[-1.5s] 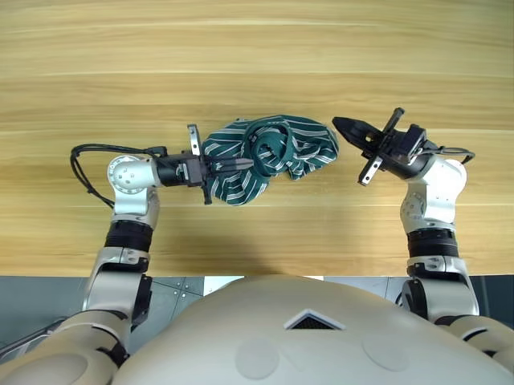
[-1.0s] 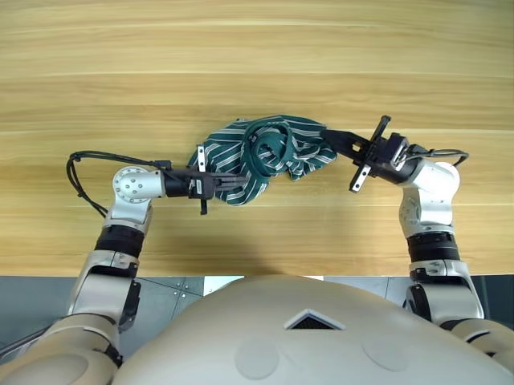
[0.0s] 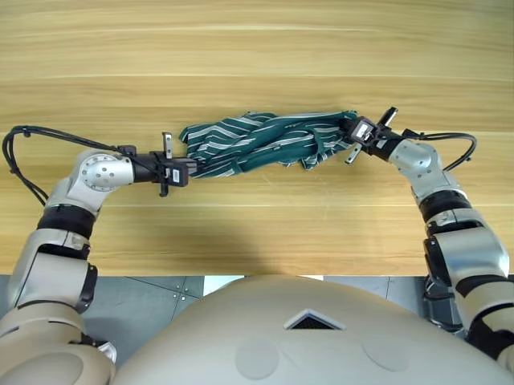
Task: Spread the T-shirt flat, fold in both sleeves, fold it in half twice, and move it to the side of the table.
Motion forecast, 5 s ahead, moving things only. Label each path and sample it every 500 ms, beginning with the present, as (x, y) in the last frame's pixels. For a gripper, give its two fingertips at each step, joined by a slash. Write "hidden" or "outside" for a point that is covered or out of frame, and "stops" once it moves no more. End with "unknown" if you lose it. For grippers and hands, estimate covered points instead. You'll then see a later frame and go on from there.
green striped T-shirt: (263, 143) (263, 144) (263, 144) (263, 144) (263, 144) (264, 143) (271, 57) (268, 40) (259, 119) (276, 38) (281, 90)
left gripper: (199, 164)/(199, 168) (211, 170)/(214, 182) (223, 175)/(229, 195) (226, 156)/(232, 182) (232, 171)/(232, 176) (227, 168)/(227, 172) (202, 13)/(205, 19) outside outside outside (222, 157)/(220, 163)
right gripper: (341, 123)/(339, 127) (328, 140)/(326, 151) (316, 156)/(314, 175) (323, 145)/(313, 175) (319, 154)/(318, 166) (320, 155)/(318, 160) (377, 43)/(374, 49) outside outside outside (356, 144)/(356, 148)

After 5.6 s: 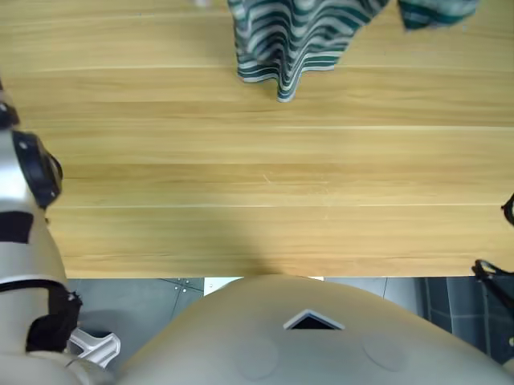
green striped T-shirt: (307, 16) (294, 66) (283, 95) hidden hidden hidden (273, 279) (279, 66) (275, 21) (289, 96) (291, 132)
left gripper: outside outside (111, 3)/(111, 10) outside outside outside outside outside outside (228, 149)/(227, 155) (222, 189)/(218, 206)
right gripper: outside outside outside outside outside outside outside outside outside (353, 152)/(353, 156) (348, 192)/(347, 203)

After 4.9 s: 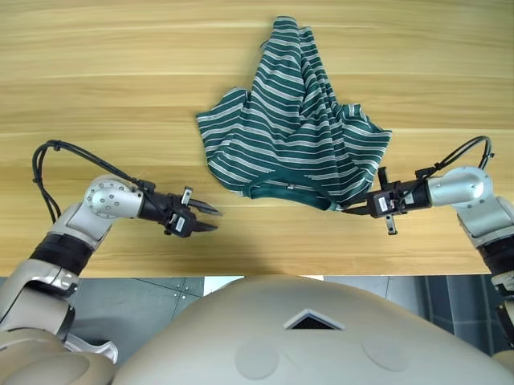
green striped T-shirt: (291, 132) (291, 132) (291, 132) (289, 133) (287, 133) (279, 142) (267, 154) (259, 155) (252, 156) stops
left gripper: (222, 214)/(218, 228) (218, 87)/(222, 120) (213, 115)/(213, 119) (196, 127)/(196, 131) (179, 140)/(179, 143) (174, 164)/(174, 168) (174, 189)/(174, 192) (156, 183)/(156, 186) (143, 176)/(143, 182) (147, 169)/(146, 189) (142, 180)/(141, 199)
right gripper: (341, 203)/(341, 211) (376, 150)/(372, 169) (371, 135)/(371, 138) (378, 145)/(378, 148) (386, 155)/(385, 159) (382, 170)/(382, 173) (375, 183)/(374, 185) (377, 177)/(376, 180) (378, 173)/(378, 175) stops

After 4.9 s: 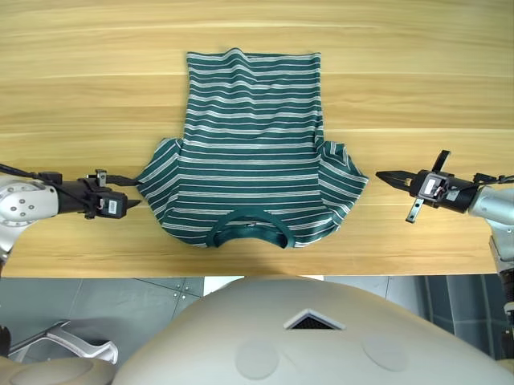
green striped T-shirt: (252, 156) (252, 156) (253, 156) (254, 156) (254, 156) (255, 155) (257, 155) (260, 154) (262, 153) stops
left gripper: (142, 182)/(141, 201) (139, 172)/(139, 190) (148, 173)/(148, 179) (154, 180)/(154, 183) (152, 173)/(152, 176) (167, 170)/(167, 173) (187, 170)/(187, 173) (203, 167)/(203, 170) (209, 163)/(209, 166) (222, 169)/(222, 172) (226, 149)/(222, 169)
right gripper: (376, 172)/(376, 175) (375, 173)/(375, 176) (374, 177)/(374, 180) (374, 178)/(374, 180) (374, 178)/(374, 180) (371, 178)/(371, 181) (369, 179)/(369, 181) (367, 179)/(367, 181) stops

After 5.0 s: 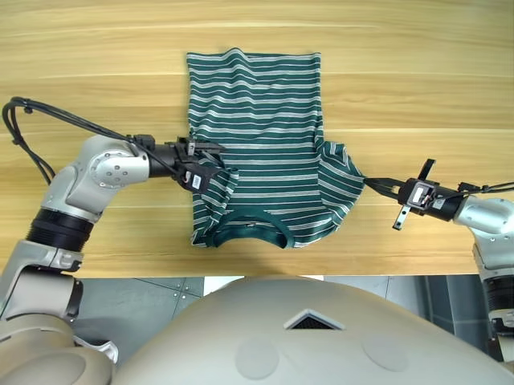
left gripper: (226, 149)/(222, 169) (186, 95)/(188, 144) (190, 111)/(192, 160) (200, 95)/(204, 145) (208, 98)/(212, 145) (213, 102)/(215, 149) (212, 101)/(214, 148) (212, 100)/(216, 148) (214, 99)/(217, 148) (216, 99)/(218, 148) (218, 99)/(221, 148)
right gripper: (363, 179)/(363, 181) (361, 179)/(361, 181) (361, 179)/(361, 181) (361, 180)/(361, 182) (368, 176)/(365, 181) (396, 164)/(385, 180) (381, 172)/(372, 187) (371, 171)/(365, 185) (364, 173)/(363, 176) (352, 164)/(351, 168) (317, 168)/(317, 172)

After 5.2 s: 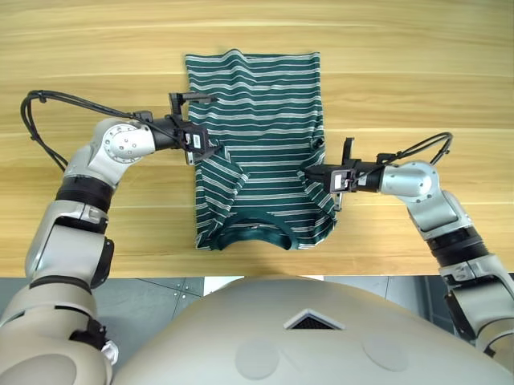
left gripper: (219, 99)/(222, 148) (222, 99)/(225, 148) (226, 101)/(226, 148) (214, 77)/(222, 132) (185, 150)/(186, 199) (196, 185)/(191, 230) (212, 198)/(204, 240) (211, 212)/(204, 242) (209, 231)/(205, 244) (209, 237)/(207, 241) (208, 225)/(207, 229)
right gripper: (304, 169)/(304, 173) (292, 162)/(292, 166) (288, 162)/(288, 167) (279, 139)/(276, 171) (370, 140)/(350, 190) (339, 197)/(334, 243) (313, 205)/(312, 247) (307, 215)/(308, 242) (305, 226)/(305, 236) (307, 228)/(307, 232) (323, 227)/(323, 232)

